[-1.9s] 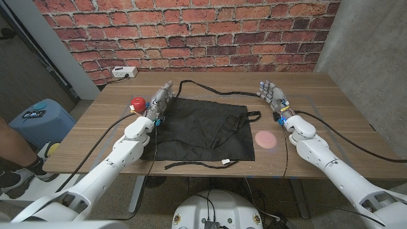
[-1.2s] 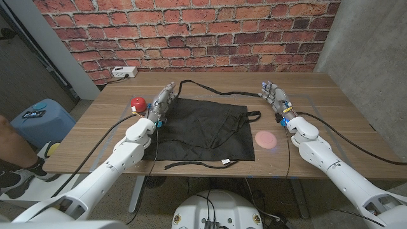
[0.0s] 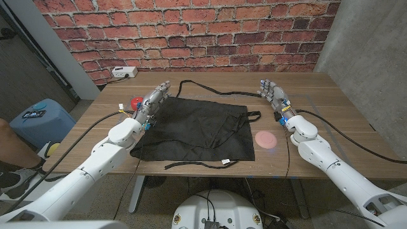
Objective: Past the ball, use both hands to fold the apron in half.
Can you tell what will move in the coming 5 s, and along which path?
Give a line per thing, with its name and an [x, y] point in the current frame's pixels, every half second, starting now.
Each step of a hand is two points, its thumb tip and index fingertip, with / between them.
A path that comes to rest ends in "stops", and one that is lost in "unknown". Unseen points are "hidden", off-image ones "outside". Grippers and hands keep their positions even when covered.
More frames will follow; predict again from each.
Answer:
left robot hand: [168, 95]/[169, 82] [163, 96]/[164, 84] [165, 95]/[164, 86] [165, 97]/[163, 89] [162, 103]/[161, 94] [159, 108]/[158, 98] [157, 114]/[156, 105] [157, 122]/[156, 113] [157, 130]/[158, 120] [157, 137]/[159, 127] [159, 138]/[160, 128]
right robot hand: [258, 92]/[262, 81] [256, 92]/[259, 81] [255, 93]/[259, 82] [254, 94]/[258, 83] [254, 93]/[258, 83] [254, 93]/[257, 82] [253, 92]/[256, 82] [253, 91]/[256, 80] stops

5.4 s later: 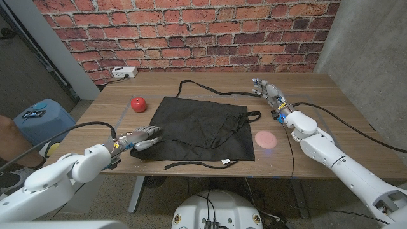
left robot hand: [160, 139]/[161, 128] [162, 139]/[162, 130] [163, 140]/[162, 132] [163, 140]/[163, 133] [164, 140]/[163, 134] [165, 140]/[164, 134] [166, 140]/[164, 134] [166, 140]/[164, 134] stops
right robot hand: [252, 90]/[253, 80] [251, 90]/[252, 80] [251, 90]/[251, 79] [249, 90]/[246, 80] [243, 92]/[241, 83] [240, 93]/[240, 86] [238, 93]/[239, 89] [236, 95]/[240, 92] [237, 98]/[242, 96] [238, 100]/[243, 98] [239, 102]/[244, 100]

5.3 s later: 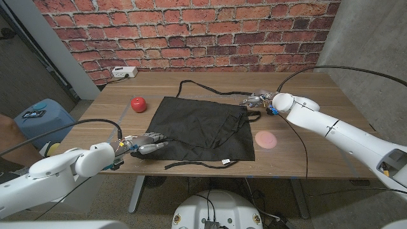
right robot hand: [240, 104]/[245, 102] [240, 104]/[244, 103] [240, 105]/[243, 103] [239, 105]/[242, 104] [237, 106]/[240, 105] [235, 109]/[237, 108] [233, 111]/[235, 109] [233, 110]/[234, 108] [233, 108]/[234, 106] [232, 107]/[233, 104] [230, 106]/[231, 103]

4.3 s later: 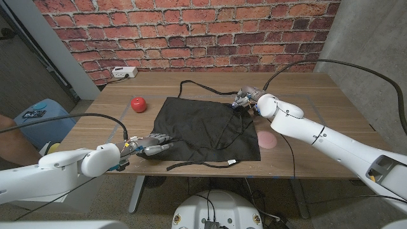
right robot hand: [233, 107]/[233, 104] [231, 106]/[232, 104] [229, 105]/[230, 103] [227, 103]/[228, 101] [225, 101]/[226, 99] [221, 100]/[221, 97] [217, 98]/[218, 95] [214, 96]/[216, 93] [211, 94]/[212, 92] [207, 92]/[209, 90] [205, 90]/[206, 88]

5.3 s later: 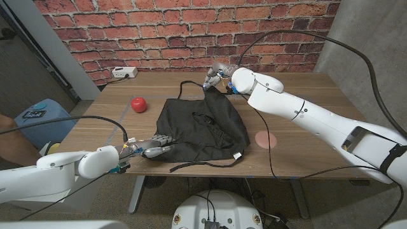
black apron: [200, 128] [199, 128] [198, 127] [196, 127] [195, 127] [193, 127] [191, 128] [190, 129] stops
right robot hand: [203, 89]/[205, 87] [201, 87]/[202, 85] [199, 86]/[199, 83] [196, 86]/[196, 83] [191, 85]/[191, 83] [184, 87]/[184, 84] [178, 91]/[179, 88] [173, 95]/[174, 92] [170, 99]/[170, 96] [168, 104]/[168, 101] [168, 109]/[168, 106]

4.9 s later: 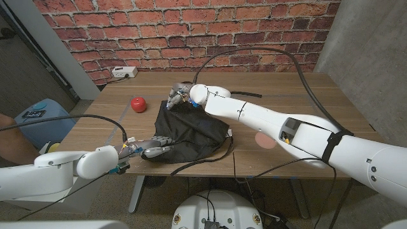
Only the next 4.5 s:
left robot hand: [169, 148]/[174, 141] [169, 148]/[174, 141] [169, 149]/[174, 141] [169, 148]/[174, 141] [171, 148]/[176, 141] [172, 149]/[177, 141] [171, 149]/[177, 141] [172, 145]/[176, 138] [174, 138]/[176, 132] [174, 135]/[176, 129]
right robot hand: [168, 109]/[168, 106] [167, 111]/[167, 109] [165, 111]/[163, 109] [160, 110]/[158, 109] [156, 107]/[152, 105] [157, 103]/[152, 102] [159, 100]/[155, 101] [161, 99]/[157, 101] [163, 98]/[159, 99] [165, 96]/[161, 97]

